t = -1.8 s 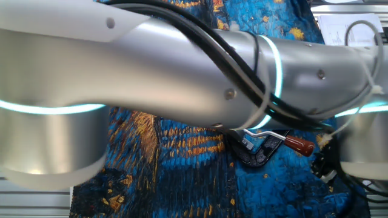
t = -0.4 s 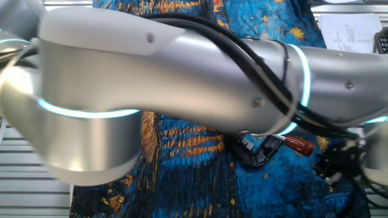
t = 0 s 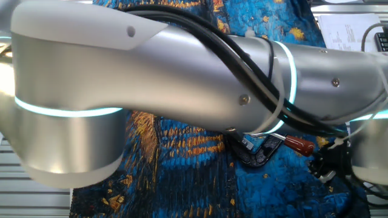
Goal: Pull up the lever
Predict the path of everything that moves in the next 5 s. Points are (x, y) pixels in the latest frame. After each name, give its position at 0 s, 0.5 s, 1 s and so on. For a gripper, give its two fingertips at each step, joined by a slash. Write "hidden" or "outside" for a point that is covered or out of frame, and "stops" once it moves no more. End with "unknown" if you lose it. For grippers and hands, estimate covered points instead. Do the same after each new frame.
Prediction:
gripper: (309, 161)/(313, 155) (312, 161)/(317, 156) (310, 158)/(314, 153) (310, 158)/(315, 152) (311, 157)/(315, 151) (311, 155)/(316, 150) (312, 153)/(317, 148) (313, 150)/(318, 146) (313, 147)/(318, 143) (314, 143)/(319, 139) (314, 143)/(319, 139)

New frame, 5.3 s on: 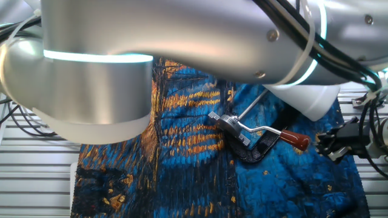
gripper: (315, 145)/(319, 140) (311, 151)/(315, 146) (310, 154)/(313, 149) (303, 156)/(307, 150) (305, 156)/(308, 151) (304, 153)/(307, 148) (304, 152)/(308, 147) (305, 151)/(308, 146) (306, 148)/(309, 143) (306, 144)/(310, 139) (306, 140)/(310, 135)

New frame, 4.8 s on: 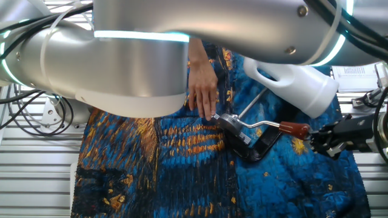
metal lever with red handle: (276, 127) (275, 125) (275, 122) (273, 120) stops
gripper: (306, 141)/(310, 137) (306, 138)/(310, 133) (306, 133)/(310, 128) (304, 125)/(309, 121) (301, 115)/(306, 111) (300, 116)/(305, 112) (303, 128)/(307, 123) (305, 129)/(309, 124) (302, 129)/(306, 124) (304, 129)/(308, 124) (306, 129)/(308, 127)

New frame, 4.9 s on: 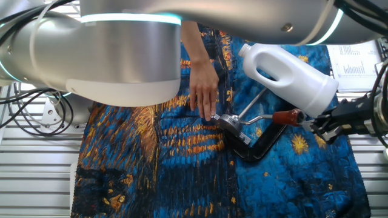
metal lever with red handle: (272, 119) (272, 119) (272, 119) (272, 119) (272, 119) (272, 119) (271, 117) (268, 113) (267, 111) stops
gripper: (304, 129)/(308, 124) (318, 146)/(321, 142) (310, 143)/(314, 139) (305, 143)/(309, 138) (298, 139)/(302, 134) (291, 136)/(295, 131) (291, 129)/(295, 125) (285, 123)/(290, 118) (282, 116)/(287, 112) (285, 126)/(290, 123) (293, 132)/(299, 129)

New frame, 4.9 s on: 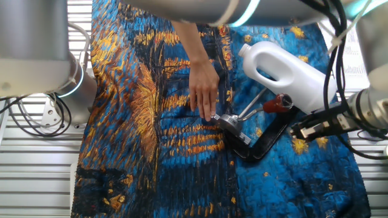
gripper: (292, 131)/(298, 128) (305, 136)/(305, 136) (316, 143)/(316, 143) (321, 146)/(321, 146) (322, 141)/(322, 141) (323, 131)/(323, 131) (326, 125)/(326, 125) (324, 123)/(324, 123) (318, 116)/(318, 116) (299, 116)/(299, 116) (297, 115)/(297, 115)

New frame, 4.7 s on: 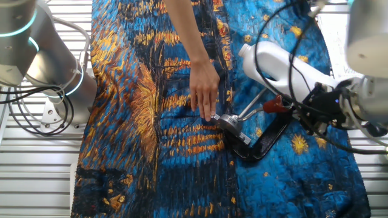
metal lever with red handle: (266, 110) (266, 110) (266, 110) (264, 108) (259, 104) (255, 101) (250, 99) (249, 98) (248, 97) (248, 96) (244, 95)
gripper: (295, 114)/(295, 114) (296, 115)/(296, 115) (290, 112)/(290, 112) (284, 108)/(284, 108) (278, 102)/(278, 102) (272, 96)/(272, 96) (265, 93)/(265, 93) (265, 93)/(265, 93) (267, 93)/(267, 93) (265, 91)/(265, 91) (259, 86)/(259, 86)

